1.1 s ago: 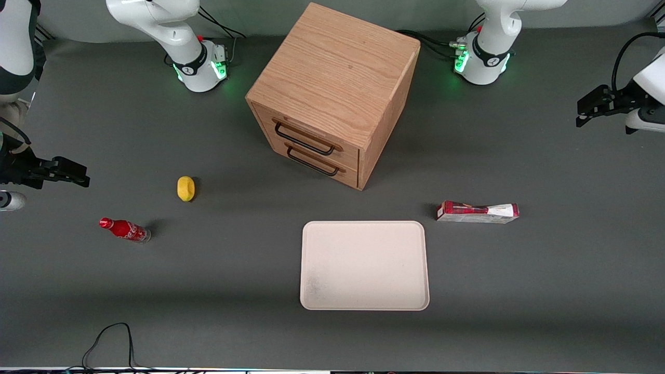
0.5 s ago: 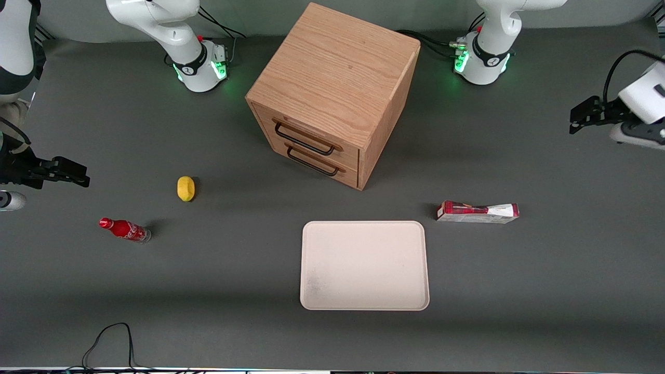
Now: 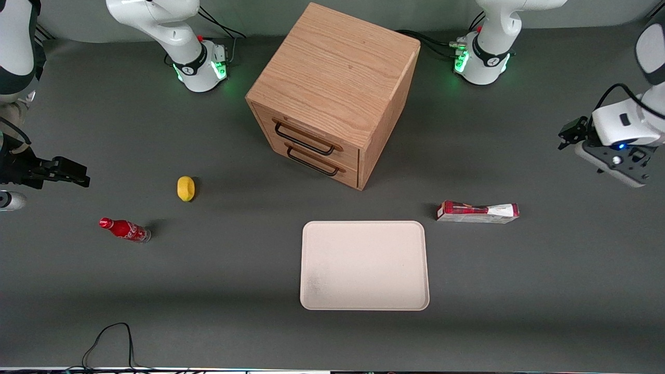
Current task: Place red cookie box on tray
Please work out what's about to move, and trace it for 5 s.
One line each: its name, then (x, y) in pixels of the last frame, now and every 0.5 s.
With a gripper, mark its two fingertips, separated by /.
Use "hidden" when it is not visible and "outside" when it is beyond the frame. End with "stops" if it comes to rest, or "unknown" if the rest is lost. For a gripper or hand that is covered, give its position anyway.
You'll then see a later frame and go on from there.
red cookie box: (478, 212) (478, 212) (478, 212) (478, 212) (478, 212) (481, 216) (487, 218) (464, 235) (437, 254) (420, 259) (414, 258)
gripper: (562, 148)/(597, 170) (530, 170)/(545, 202) (499, 192)/(505, 222) (482, 196)/(488, 224) (473, 208)/(475, 218) (475, 215)/(476, 218) (489, 214)/(491, 217) (499, 221)/(502, 223) (441, 260)/(444, 260) (413, 263)/(416, 263) (413, 260)/(415, 260)

